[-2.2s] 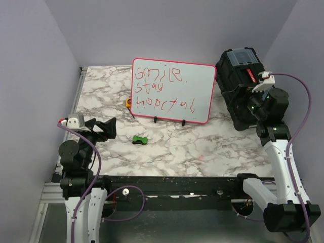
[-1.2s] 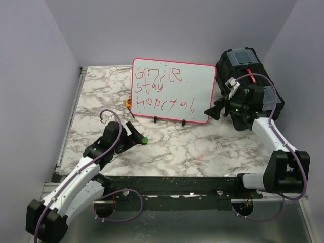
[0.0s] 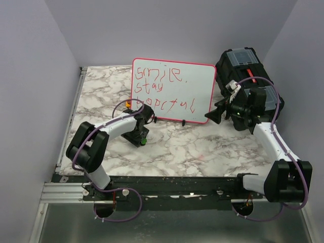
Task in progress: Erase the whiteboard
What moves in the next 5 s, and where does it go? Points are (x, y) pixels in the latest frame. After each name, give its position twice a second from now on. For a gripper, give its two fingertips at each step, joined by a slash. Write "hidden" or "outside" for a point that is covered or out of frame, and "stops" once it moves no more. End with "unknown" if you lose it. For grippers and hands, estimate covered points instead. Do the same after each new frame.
green eraser: (140, 140) (145, 138) (150, 139) (152, 144) (153, 145) (153, 145) (153, 145) (146, 129) (138, 124) (135, 128) (135, 128)
robot's left gripper: (139, 145)/(144, 138) (143, 136)/(145, 134) (152, 146)/(155, 146) (151, 145)/(157, 147) (152, 143)/(157, 144) (152, 143)/(157, 144) (155, 144)/(156, 144) (151, 119)/(152, 119) (138, 123)/(138, 123) (135, 127)/(136, 127) (135, 127)/(136, 127)
robot's right gripper: (205, 114)/(215, 104) (205, 114)/(215, 104) (205, 115)/(214, 105) (205, 115)/(214, 106) (205, 116)/(214, 106) (205, 116)/(214, 107) (205, 116)/(214, 107) (206, 109)/(215, 101) (207, 99)/(219, 99) (201, 100)/(210, 100) (197, 98)/(202, 99)

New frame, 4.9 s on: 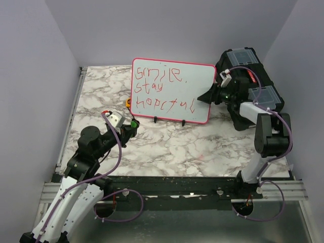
red-framed whiteboard: (172, 90) (170, 90) (170, 88) (170, 84) (172, 79) (172, 99) (175, 118) (180, 116) stops
green eraser: (135, 128) (135, 128) (134, 127) (133, 125) (132, 126) (135, 130) (137, 134) (131, 128) (134, 128) (135, 128) (135, 124)
robot's right gripper: (197, 98)/(203, 98) (197, 97)/(198, 97) (196, 95)/(196, 95) (197, 89)/(197, 89) (198, 80)/(198, 80) (202, 109)/(202, 109) (205, 125)/(205, 124) (212, 122)/(212, 122) (213, 123)/(213, 122) stops

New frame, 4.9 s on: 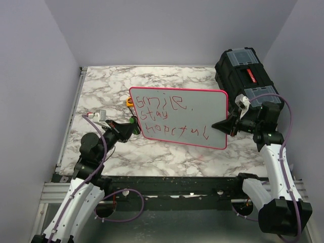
green eraser: (135, 126) (133, 117) (133, 115) (132, 116) (135, 111) (139, 103) (140, 97) stops
robot's left gripper: (136, 123)/(136, 123) (133, 114)/(134, 114) (132, 111)/(133, 112) (131, 114)/(132, 114) (133, 108)/(133, 108) (139, 100)/(139, 100) (140, 93)/(140, 93) (143, 98)/(144, 98) (137, 93)/(138, 93) (146, 97)/(146, 97) (141, 94)/(141, 95)

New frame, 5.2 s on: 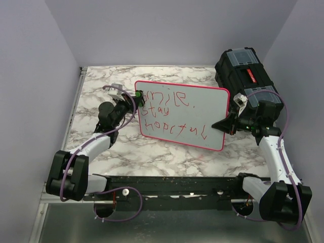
green eraser: (140, 99) (141, 101) (142, 101) (142, 96) (142, 96) (144, 98) (147, 102) (147, 100) (146, 97) (147, 100) (149, 91)
robot's left gripper: (140, 96)/(140, 96) (143, 88)/(143, 88) (143, 104)/(144, 104) (143, 92)/(144, 92) (141, 107)/(142, 107) (147, 92)/(147, 92) (147, 106)/(148, 106) (148, 93)/(148, 93) (148, 97)/(148, 97) (145, 100)/(146, 100) (151, 88)/(151, 88)

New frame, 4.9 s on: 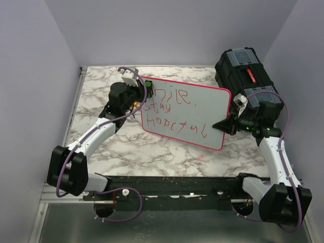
green eraser: (149, 89) (148, 97) (149, 90) (150, 99) (153, 94) (154, 96) (153, 94) (153, 90) (153, 91) (157, 92) (158, 93)
robot's left gripper: (150, 87)/(150, 87) (149, 101)/(150, 101) (149, 92)/(149, 92) (151, 95)/(151, 95) (154, 96)/(154, 96) (155, 91)/(156, 92) (154, 97)/(154, 97) (153, 84)/(154, 84) (153, 90)/(154, 90) (159, 91)/(159, 91) (152, 87)/(153, 87)

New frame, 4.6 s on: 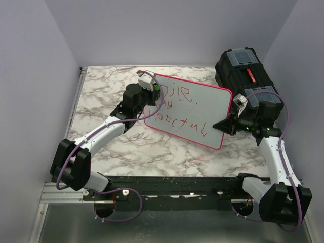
robot's left gripper: (157, 90)/(157, 90) (154, 88)/(155, 88) (157, 90)/(157, 90) (157, 89)/(157, 89) (157, 89)/(157, 89) (161, 91)/(161, 91) (157, 89)/(158, 89) (163, 90)/(163, 90) (156, 86)/(156, 86) (166, 92)/(166, 92) (155, 87)/(156, 87)

